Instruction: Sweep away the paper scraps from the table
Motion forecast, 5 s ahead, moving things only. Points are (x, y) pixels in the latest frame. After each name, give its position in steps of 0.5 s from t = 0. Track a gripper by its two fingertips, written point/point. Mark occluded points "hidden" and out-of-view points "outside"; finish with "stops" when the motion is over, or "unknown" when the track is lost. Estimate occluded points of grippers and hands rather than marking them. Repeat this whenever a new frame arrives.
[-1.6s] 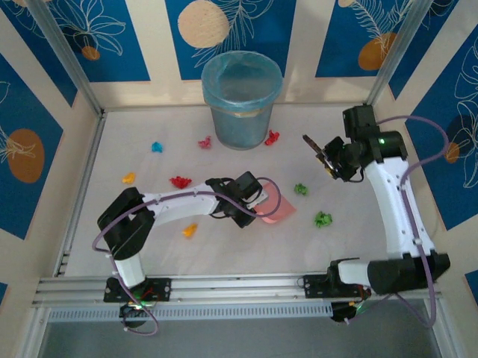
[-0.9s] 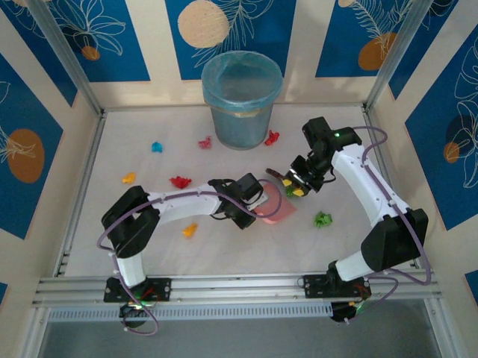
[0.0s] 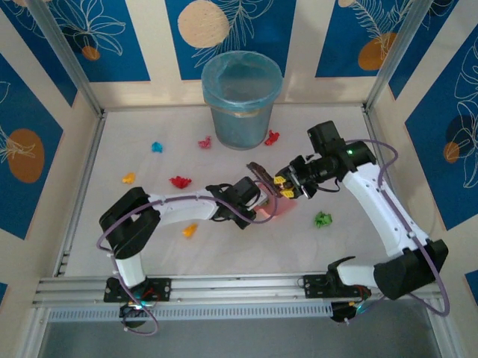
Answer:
pink dustpan: (271, 203) (266, 191) (262, 179) (262, 151) (262, 126) (263, 107) (265, 90) (266, 73) (256, 63) (248, 53) (248, 52)
brown hand brush: (264, 178) (286, 174) (309, 170) (307, 168) (308, 167) (304, 171) (300, 177) (295, 183) (294, 190) (296, 194) (301, 185)
small green paper scrap: hidden hidden (252, 177) (252, 157) (252, 132) (252, 114) (252, 97) (252, 81) hidden hidden hidden
robot's left gripper: (247, 214)/(250, 218) (243, 210)/(247, 213) (238, 200)/(242, 203) (234, 179)/(238, 182) (236, 154)/(241, 157) (245, 120)/(251, 121) (245, 108)/(249, 107) (250, 99)/(253, 96) (242, 88)/(243, 84) (243, 81)/(243, 77) (241, 79)/(242, 75)
robot's right gripper: (277, 183)/(282, 190) (318, 172)/(321, 181) (321, 181)/(324, 189) (309, 179)/(313, 186) (311, 178)/(316, 186) (311, 184)/(316, 191) (302, 190)/(308, 196) (301, 198)/(307, 205) (301, 208)/(308, 214) (302, 209)/(309, 216) (305, 204)/(312, 211)

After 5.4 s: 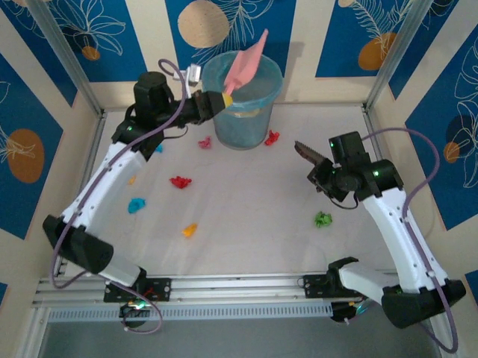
pink dustpan: (244, 68) (235, 146) (233, 196) (235, 204) (239, 205) (244, 205) (247, 204) (248, 203) (249, 202) (250, 199) (254, 184)
brown hand brush: (314, 158) (304, 130) (287, 129) (279, 143) (267, 168) (274, 167) (270, 166) (260, 182) (260, 186) (276, 179) (296, 183)
red paper scrap: (272, 138) (272, 138) (272, 138) (267, 146) (251, 171) (243, 184) (246, 182) (246, 193) (246, 204) (247, 202) (253, 189)
robot's left gripper: (230, 102)/(232, 101) (208, 177)/(212, 178) (208, 214)/(211, 217) (210, 214)/(214, 217) (213, 216)/(217, 219) (220, 217)/(223, 220) (222, 219)/(225, 222) (222, 221)/(225, 223) (223, 220)/(226, 223) (223, 220)/(226, 223) (223, 214)/(226, 217)
robot's right gripper: (314, 178)/(321, 184) (306, 142)/(313, 146) (292, 140)/(300, 142) (287, 156)/(294, 158) (279, 184)/(287, 185) (284, 193)/(293, 193) (275, 184)/(283, 185) (265, 202)/(274, 202) (267, 211)/(276, 211) (283, 198)/(292, 200) (307, 206)/(315, 211)

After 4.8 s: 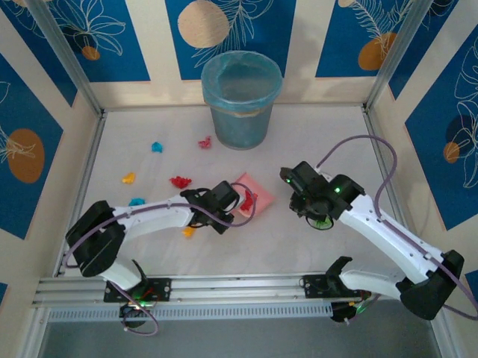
pink dustpan: (250, 197) (259, 165) (267, 133) (276, 101) (274, 84) (272, 67) (269, 56) (265, 52) (263, 44) (264, 45) (289, 115)
brown hand brush: (295, 181) (297, 185) (299, 190) (301, 194) (303, 195) (305, 196) (306, 197) (306, 196) (307, 194) (323, 176) (358, 194)
red paper scrap: (249, 201) (259, 170) (270, 140) (280, 110) (272, 92) (264, 75) (259, 65) hidden hidden hidden hidden
robot's left gripper: (224, 218)/(227, 221) (226, 200)/(230, 203) (243, 165)/(248, 168) (251, 135)/(256, 137) (251, 117)/(255, 117) (258, 101)/(261, 99) (262, 91)/(264, 87) (264, 83)/(264, 78) (262, 80)/(262, 76) (260, 87)/(261, 84) (264, 147)/(267, 148)
robot's right gripper: (298, 203)/(307, 206) (309, 207)/(316, 212) (304, 210)/(311, 216) (302, 212)/(309, 217) (302, 213)/(310, 218) (307, 218)/(314, 223) (308, 218)/(315, 224) (308, 218)/(315, 224) (308, 218)/(315, 224) (322, 201)/(329, 207) (350, 205)/(356, 213)

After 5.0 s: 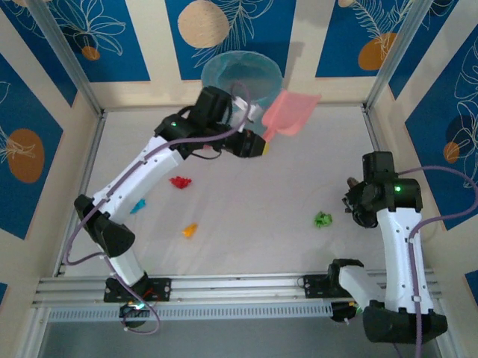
pink dustpan: (289, 115) (295, 185) (291, 199) (287, 213) (283, 227) (284, 227) (284, 227) (285, 227) (285, 226) (284, 217) (278, 180)
brown hand brush: (358, 194) (356, 198) (342, 203) (328, 207) (314, 211) (306, 209) (299, 207) (294, 203) (303, 191) (323, 182) (322, 183)
large green paper scrap: (323, 219) (323, 219) hidden hidden hidden hidden (291, 230) (286, 231) (285, 231) (284, 223) (278, 189)
robot's left gripper: (264, 148)/(268, 149) (259, 200)/(262, 204) (242, 228)/(244, 232) (244, 231)/(246, 236) (249, 233)/(250, 238) (250, 234)/(251, 239) (251, 234)/(253, 238) (252, 234)/(253, 239) (252, 234)/(253, 238) (250, 229)/(252, 233) (249, 200)/(252, 204)
robot's right gripper: (350, 205)/(356, 213) (350, 206)/(355, 215) (342, 210)/(345, 219) (330, 215)/(333, 224) (308, 214)/(311, 223) (292, 208)/(294, 217) (293, 207)/(294, 217) (294, 201)/(294, 211) (302, 195)/(302, 205) (317, 190)/(317, 200) (335, 183)/(335, 193)

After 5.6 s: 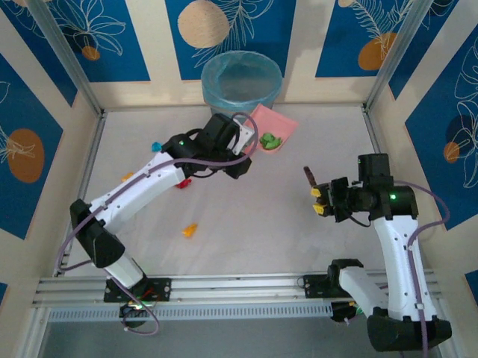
pink dustpan: (269, 129) (266, 104) (255, 82) (256, 74) (258, 63) (255, 56) (252, 49) (229, 41) (185, 85) (163, 121) (160, 131)
brown hand brush: (314, 187) (299, 193) (280, 198) (272, 192) (271, 187) (272, 188) (270, 185) (240, 173) (203, 151) (192, 144) (196, 148)
large green paper scrap: (270, 141) (267, 112) (246, 90) (245, 84) (249, 77) (246, 70) hidden hidden hidden hidden hidden
robot's left gripper: (242, 161)/(246, 164) (243, 135)/(248, 137) (241, 115)/(246, 115) (248, 107)/(252, 106) (258, 94)/(260, 91) (258, 85)/(258, 80) (256, 81)/(256, 77) (243, 75)/(243, 72) (183, 118)/(187, 116) (156, 172)/(161, 171) (154, 177)/(159, 176)
robot's right gripper: (313, 194)/(315, 203) (298, 203)/(302, 211) (283, 207)/(289, 214) (276, 200)/(282, 207) (276, 198)/(283, 205) (277, 200)/(283, 206) (276, 201)/(283, 208) (255, 192)/(262, 197) (206, 173)/(214, 173) (202, 160)/(209, 159) (203, 161)/(210, 160)

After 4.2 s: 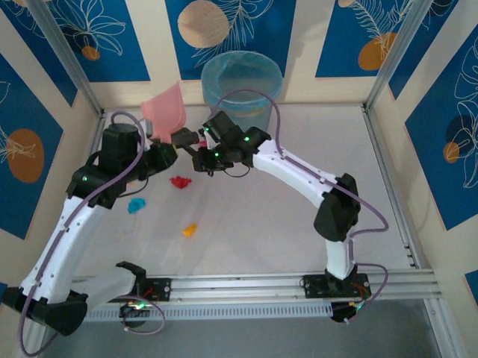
pink dustpan: (164, 116) (161, 125) (158, 135) (158, 143) (167, 145) (192, 148) (225, 163) (253, 183) (271, 201) (279, 209) (280, 209)
brown hand brush: (190, 142) (193, 146) (197, 150) (205, 157) (231, 175) (271, 183) (293, 175) (315, 169) (324, 179) (313, 183) (298, 184)
pink paper scrap: (205, 142) hidden hidden hidden hidden hidden hidden (309, 195) (309, 195) hidden hidden
robot's left gripper: (170, 152)/(174, 150) (154, 175)/(159, 174) (154, 178)/(159, 177) (157, 181)/(162, 180) (162, 183)/(167, 182) (188, 180)/(193, 179) (216, 192)/(220, 192) (233, 204)/(237, 205) (244, 219)/(247, 222) (251, 225)/(253, 228) (251, 224)/(254, 227)
robot's right gripper: (197, 166)/(205, 165) (201, 156)/(208, 155) (205, 166)/(213, 165) (215, 177)/(222, 177) (234, 199)/(242, 199) (273, 205)/(280, 210) (288, 198)/(294, 204) (305, 179)/(310, 186) (319, 195)/(323, 203) (310, 194)/(314, 202) (293, 194)/(297, 201)

